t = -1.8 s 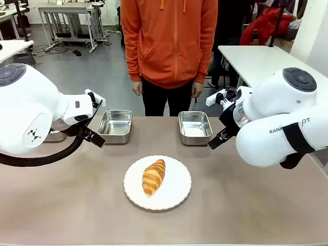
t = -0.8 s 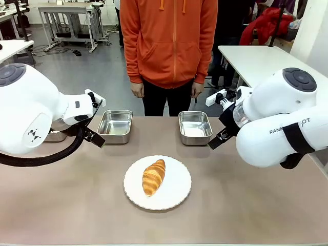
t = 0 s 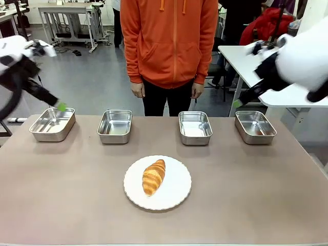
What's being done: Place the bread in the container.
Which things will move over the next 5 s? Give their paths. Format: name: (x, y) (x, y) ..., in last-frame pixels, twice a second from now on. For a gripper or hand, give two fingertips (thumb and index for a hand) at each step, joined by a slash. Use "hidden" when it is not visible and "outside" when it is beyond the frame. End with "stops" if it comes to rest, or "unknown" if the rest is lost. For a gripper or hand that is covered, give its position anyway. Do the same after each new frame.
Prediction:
hand on the right: (193, 96)/(195, 98) (193, 96)/(195, 99) (192, 96)/(194, 99) (192, 96)/(194, 99) (191, 96)/(193, 99) (192, 97)/(194, 99) (192, 97)/(194, 99) (192, 97)/(194, 99) (192, 97)/(194, 99) (194, 98)/(197, 100) (208, 101)/(215, 104)
robot's left gripper: (68, 112)/(56, 102) (23, 116)/(24, 102) (23, 116)/(23, 102) outside outside outside stops
robot's right gripper: (251, 96)/(236, 105) (275, 95)/(267, 104) (275, 94)/(266, 104) (301, 76)/(292, 83) (306, 75)/(297, 80) stops

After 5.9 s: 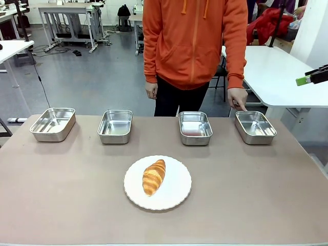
hand on the left: (156, 96)/(154, 99) (155, 97)/(153, 100) (146, 97)/(144, 99) (144, 97)/(142, 99) (146, 97)/(144, 99) (145, 97)/(143, 99) (143, 97)/(141, 99) outside outside outside outside
robot's right gripper: (304, 77)/(296, 82) (304, 77)/(296, 82) (296, 73)/(286, 78) (245, 80)/(227, 84) (196, 116)/(170, 116) (193, 128)/(167, 125) (189, 136)/(162, 134) (169, 157)/(143, 151) (159, 168)/(135, 161) (160, 168)/(136, 161) (165, 171)/(141, 163)

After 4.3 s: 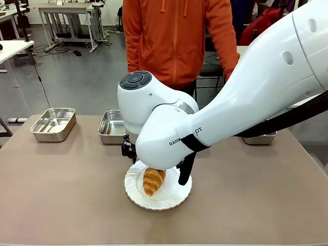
golden croissant: (154, 177) (154, 177) (154, 177) (154, 177) (153, 177) (152, 175) (159, 160) (193, 121) (235, 104) (236, 105) (263, 96)
robot's right gripper: (159, 169)/(135, 162) (163, 168)/(139, 160) (167, 176)/(143, 167) (165, 183)/(143, 175) (159, 183)/(148, 179) (157, 181)/(149, 179) (161, 164)/(153, 162) (200, 120)/(191, 118) (240, 108)/(231, 108) (238, 108)/(230, 108) (266, 99)/(259, 98)

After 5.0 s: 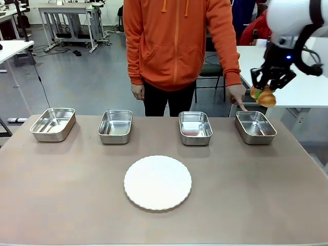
golden croissant: (263, 96) (260, 108) (255, 116) (258, 113) (251, 123) (248, 123) stops
hand on the right: (233, 103)/(247, 111) (233, 103)/(247, 111) (233, 103)/(246, 111) (233, 103)/(246, 111) (233, 103)/(246, 111) (233, 103)/(247, 111) (228, 102)/(241, 107) (205, 97)/(209, 100) (197, 97)/(200, 99) (194, 98)/(196, 101) (193, 98)/(194, 101)
robot's right gripper: (266, 99)/(259, 98) (261, 109)/(254, 109) (257, 117)/(247, 117) (263, 114)/(249, 114) (269, 109)/(249, 110) (269, 111)/(249, 112) (269, 111)/(249, 111) (271, 104)/(249, 105) (292, 108)/(266, 106) (290, 115)/(265, 118) (293, 113)/(267, 115)

